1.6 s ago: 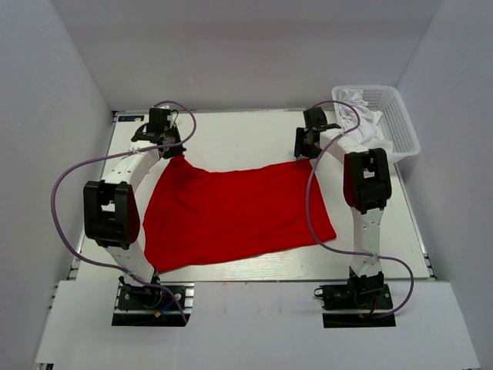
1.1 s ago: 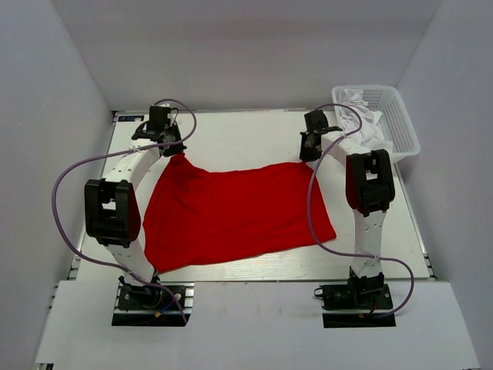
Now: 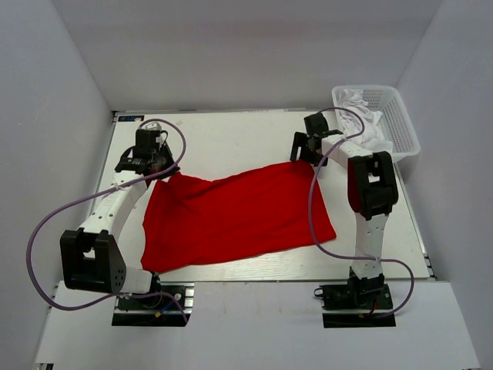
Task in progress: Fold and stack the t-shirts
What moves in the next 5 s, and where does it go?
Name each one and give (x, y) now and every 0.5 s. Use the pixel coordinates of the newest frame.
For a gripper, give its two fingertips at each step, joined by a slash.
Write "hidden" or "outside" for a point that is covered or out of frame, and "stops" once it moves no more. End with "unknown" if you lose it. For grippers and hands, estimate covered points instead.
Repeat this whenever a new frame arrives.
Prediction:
red t-shirt: (234, 217) (235, 218) (236, 220) (237, 222) (236, 228) (235, 229) (235, 229) (235, 229) (236, 228) (236, 226) (234, 222)
robot's left gripper: (176, 169)/(176, 169) (176, 169)/(176, 169) (174, 176)/(174, 176) (172, 202)/(172, 202) (172, 233)/(172, 233) (164, 251)/(185, 234) (172, 229)/(192, 214) (167, 232)/(188, 219) (166, 232)/(187, 218) (166, 232)/(187, 218) (163, 210)/(184, 198)
robot's right gripper: (294, 161)/(314, 165) (300, 162)/(300, 162) (303, 168)/(303, 168) (307, 165)/(307, 165) (313, 181)/(313, 181) (318, 194)/(341, 201) (295, 188)/(316, 189) (303, 189)/(324, 192) (319, 183)/(319, 183) (319, 181)/(333, 184) (298, 178)/(318, 181)

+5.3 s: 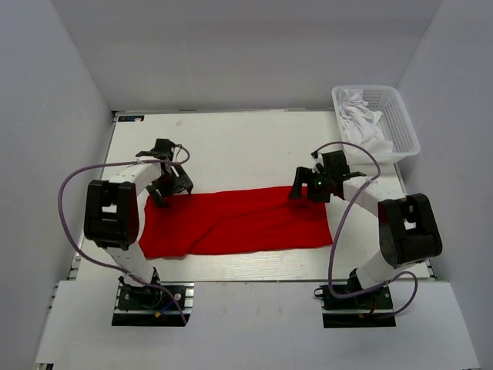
red t-shirt: (233, 221) (232, 211) (230, 202) (225, 194) (221, 189) stops
robot's left gripper: (167, 206)/(188, 194) (194, 158)/(212, 147) (259, 134)/(269, 124) (244, 127)/(256, 115) (219, 117)/(236, 106) (176, 164)/(196, 150) (172, 236)/(191, 218) (171, 238)/(190, 220) stops
robot's right gripper: (289, 197)/(307, 200) (266, 248)/(281, 239) (250, 269)/(257, 253) (248, 261)/(257, 244) (251, 242)/(266, 227) (231, 230)/(249, 218) (225, 226)/(244, 214) (237, 220)/(243, 216) (239, 217)/(239, 217) (233, 213)/(233, 213) (224, 223)/(231, 220)

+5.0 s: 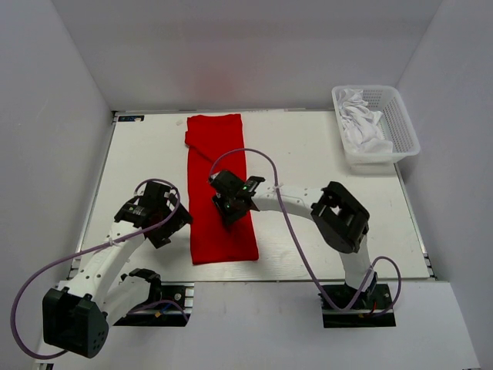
robot's left gripper: (170, 239)/(190, 222) (169, 241)/(190, 224) (169, 242)/(190, 225) (169, 242)/(190, 225) (169, 242)/(191, 226) (171, 242)/(192, 226) (171, 244)/(193, 228) (185, 262)/(205, 246) (192, 261)/(201, 252) (197, 257)/(198, 256) (199, 249)/(199, 249)
robot's right gripper: (224, 224)/(231, 220) (216, 218)/(234, 208) (216, 242)/(234, 230) (229, 240)/(229, 240) (227, 245)/(227, 245) (216, 251)/(231, 239) (213, 247)/(229, 232) (243, 252)/(262, 244) (243, 252)/(258, 250) (248, 256)/(248, 256) (247, 250)/(247, 250)

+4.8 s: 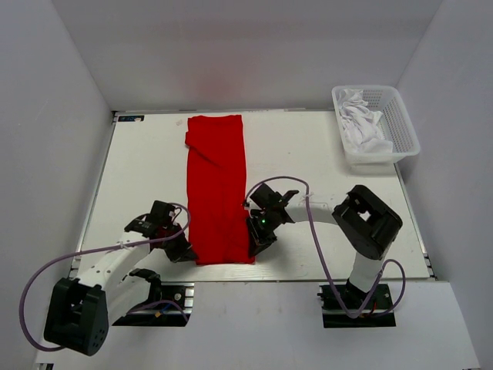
red t-shirt: (219, 190) (217, 174) (216, 163) (216, 161) (216, 161) (216, 160) (216, 160) (216, 160) (216, 160) (216, 163) (224, 181)
robot's left gripper: (197, 257)/(197, 257) (205, 222)/(205, 222) (202, 171)/(202, 171) (194, 164)/(194, 164) (193, 164)/(193, 164) (185, 147)/(201, 132) (179, 174)/(197, 159) (179, 200)/(195, 189) (190, 205)/(195, 200) (194, 203)/(194, 202) (197, 211)/(198, 211)
robot's right gripper: (249, 255)/(249, 255) (235, 225)/(235, 225) (231, 170)/(231, 170) (234, 168)/(234, 168) (237, 161)/(237, 161) (224, 150)/(240, 153) (228, 153)/(245, 151) (237, 190)/(256, 190) (233, 191)/(250, 192) (241, 195)/(241, 195) (252, 216)/(252, 216)

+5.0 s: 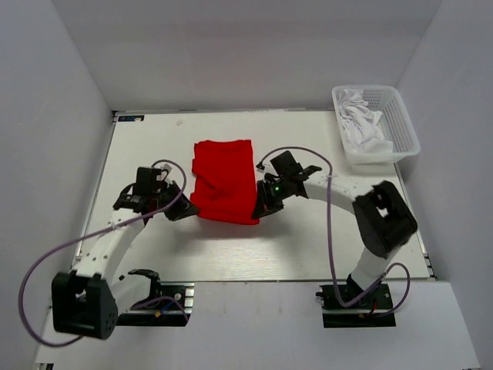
red t-shirt: (224, 182) (232, 191) (233, 192) (234, 191) (234, 188) (234, 187) stops
robot's left gripper: (198, 211)/(198, 211) (202, 192)/(202, 191) (205, 175)/(206, 175) (206, 169)/(206, 169) (195, 165)/(211, 150) (198, 163)/(215, 150) (215, 185)/(231, 172) (214, 199)/(229, 186) (211, 168)/(228, 159) stops
robot's right gripper: (253, 217)/(253, 217) (252, 208)/(252, 208) (256, 190)/(256, 190) (256, 175)/(256, 175) (248, 156)/(260, 163) (252, 158)/(266, 164) (236, 191)/(248, 197) (245, 195)/(255, 203) (243, 166)/(254, 171) (235, 163)/(245, 170) (242, 161)/(248, 170)

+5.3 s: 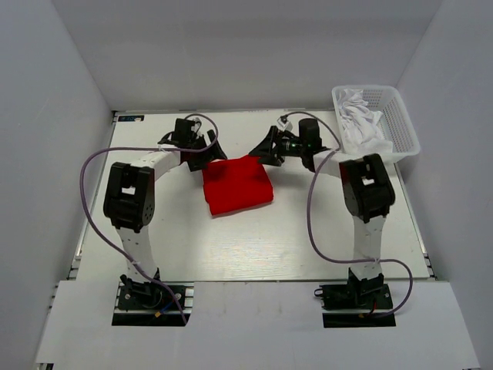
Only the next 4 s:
red t-shirt: (237, 185) (237, 184) (236, 182) (219, 170) (171, 145) (152, 138) (146, 137) stops
robot's left gripper: (208, 166)/(226, 158) (196, 180)/(215, 171) (211, 190)/(220, 188) (196, 167)/(196, 167) (149, 134)/(149, 134) (131, 132)/(132, 132) (118, 120)/(141, 121) (208, 152)/(233, 152) (221, 187)/(246, 187)
robot's right gripper: (249, 154)/(256, 161) (272, 175)/(287, 177) (279, 178)/(296, 180) (287, 178)/(306, 180) (292, 169)/(314, 169) (295, 167)/(317, 169) (292, 169)/(313, 172) (299, 185)/(319, 188) (304, 198)/(325, 200)

